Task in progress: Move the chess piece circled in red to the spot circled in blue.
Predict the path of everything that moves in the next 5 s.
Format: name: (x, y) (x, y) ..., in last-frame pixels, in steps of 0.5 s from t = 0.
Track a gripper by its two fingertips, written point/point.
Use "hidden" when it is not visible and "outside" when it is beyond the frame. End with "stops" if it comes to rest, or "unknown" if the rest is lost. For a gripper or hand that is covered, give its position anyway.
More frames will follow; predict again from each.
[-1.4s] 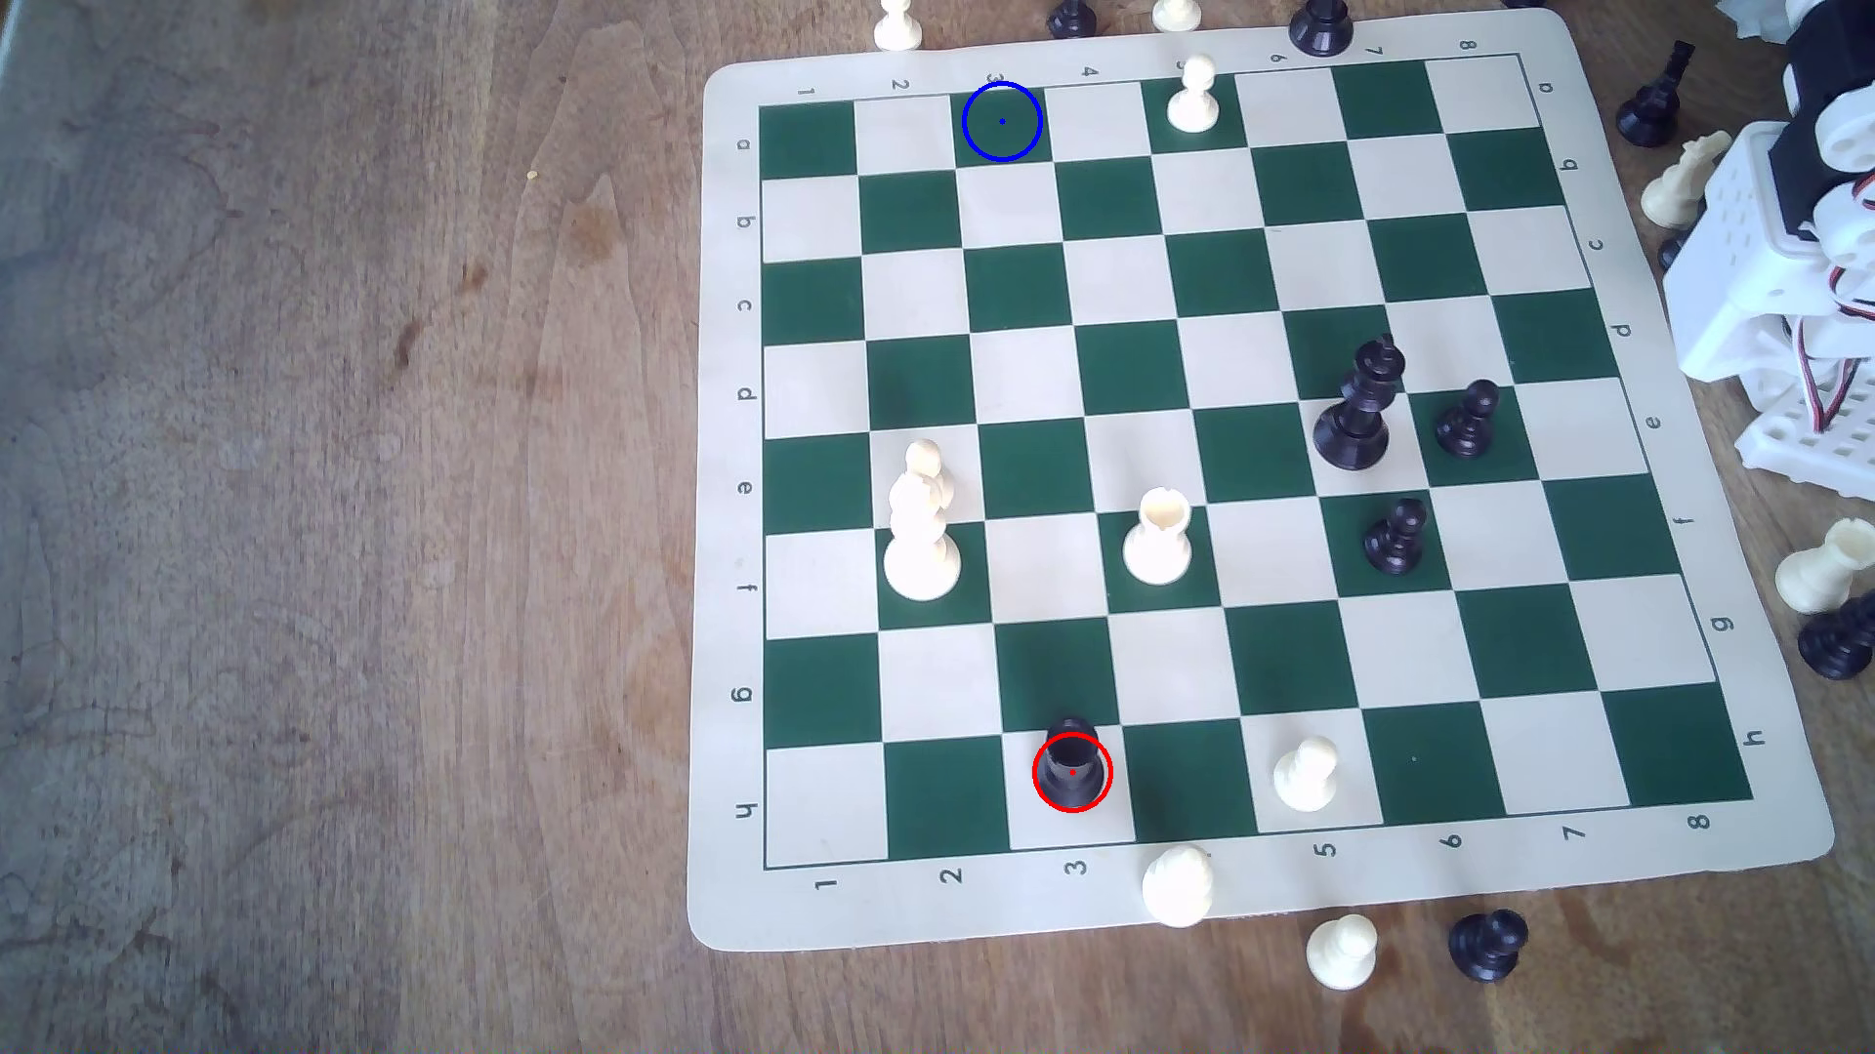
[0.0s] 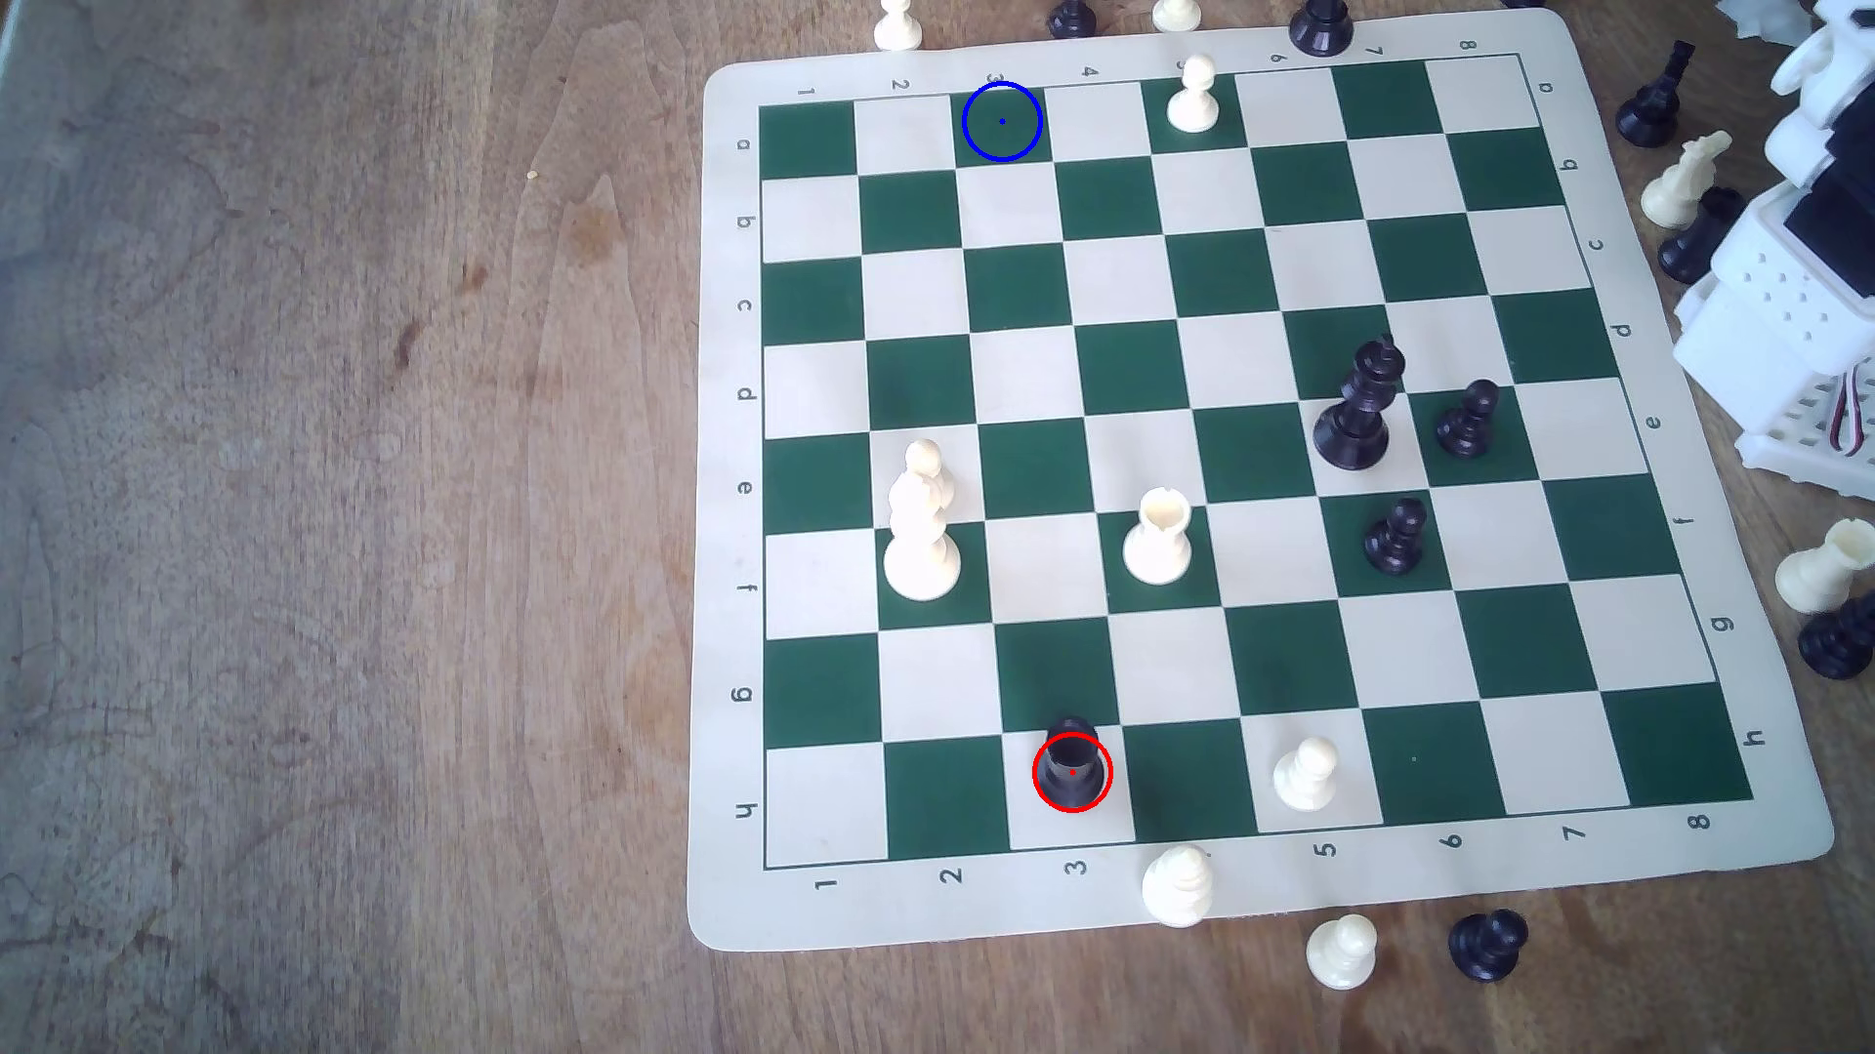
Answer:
black chess rook: (1072, 761) (1072, 761) (1072, 761) (1072, 761) (1072, 761) (1072, 761) (1072, 761) (1070, 759) (1072, 756) (1077, 755) (1024, 575)
gripper: outside (1468, 185)/(1488, 215) (1214, 490)/(1257, 547) (1084, 639)/(1133, 712) (1035, 655)/(1072, 723) (1051, 691)/(1094, 765) (1042, 694)/(1080, 766) (1033, 713)/(1069, 783) (1041, 725)/(1057, 756) (1048, 724)/(1062, 750) (1005, 593)/(1018, 621)

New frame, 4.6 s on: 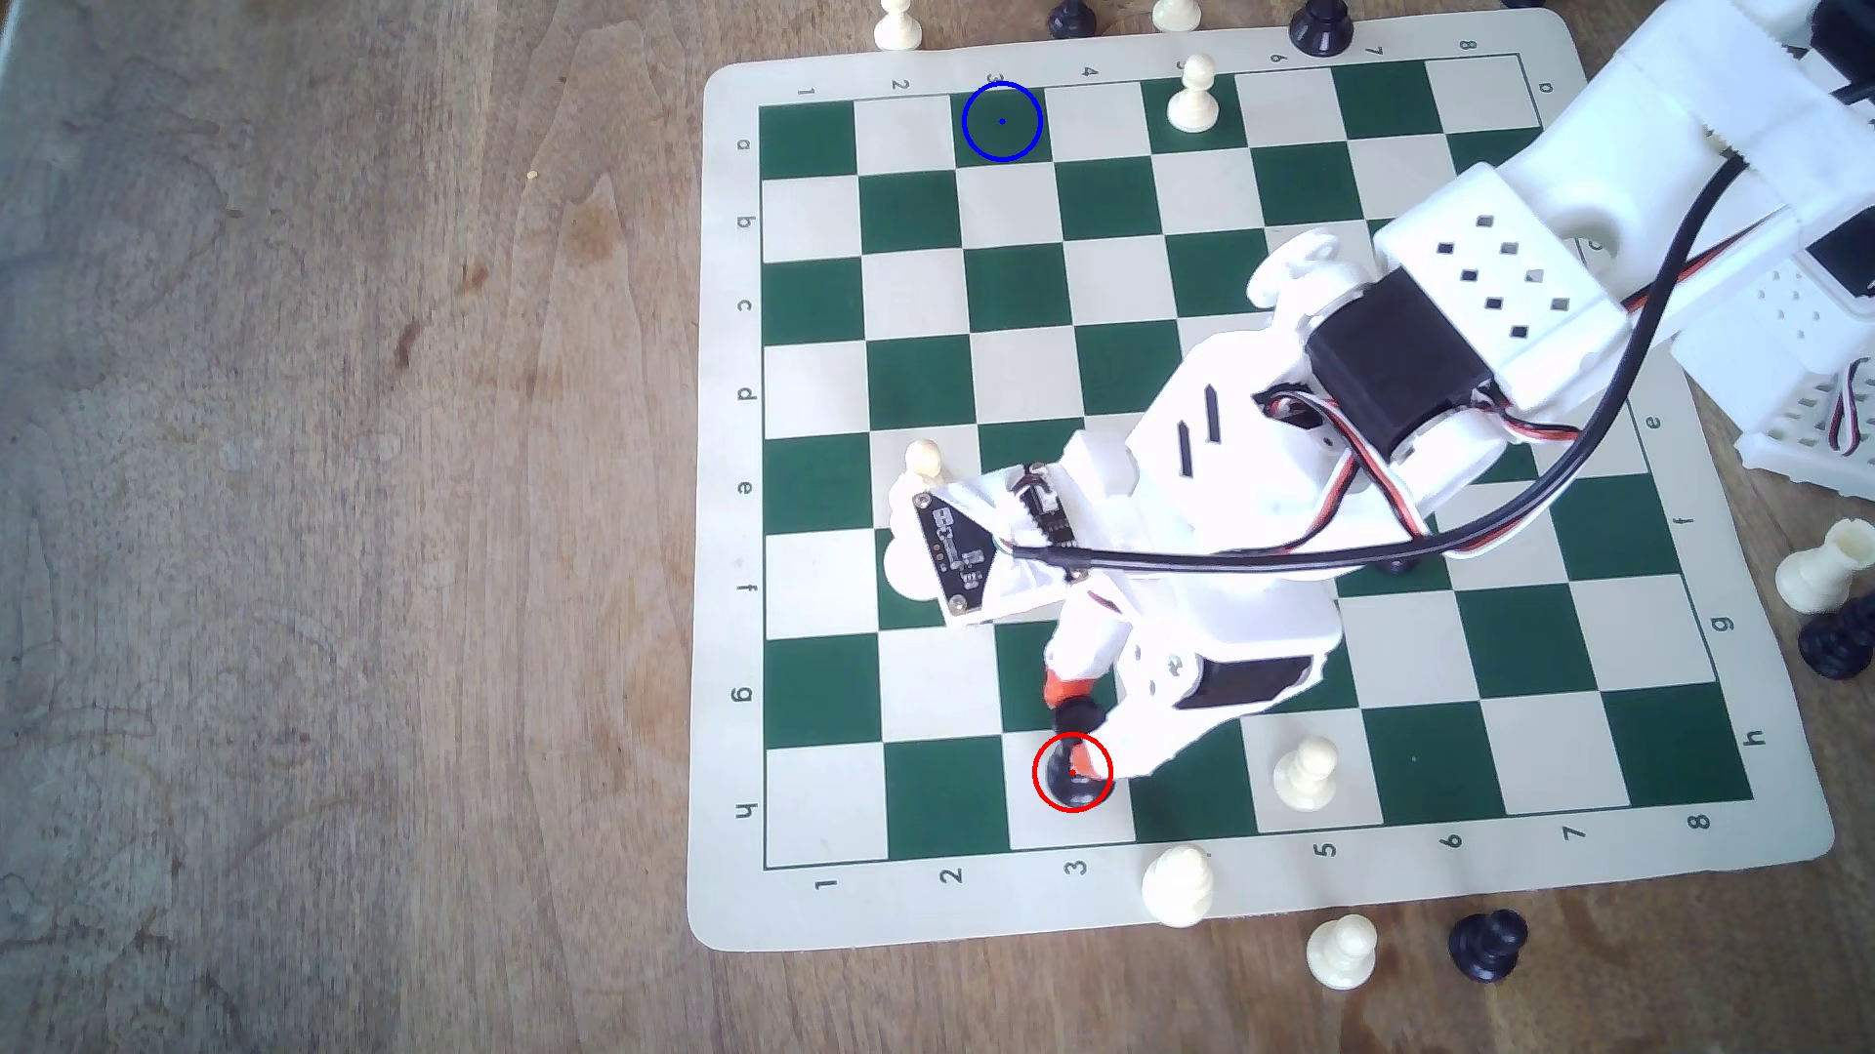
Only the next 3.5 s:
black chess rook: (1078, 755) (1011, 530) (1075, 120) (1082, 22) (1068, 19) (1040, 98) (1013, 115) (1001, 114)
gripper: (1053, 726)/(1067, 753) (990, 502)/(1003, 530) (1063, 59)/(1067, 86) outside outside (1027, 56)/(1025, 79) (1008, 73)/(1006, 95) (987, 63)/(985, 85)

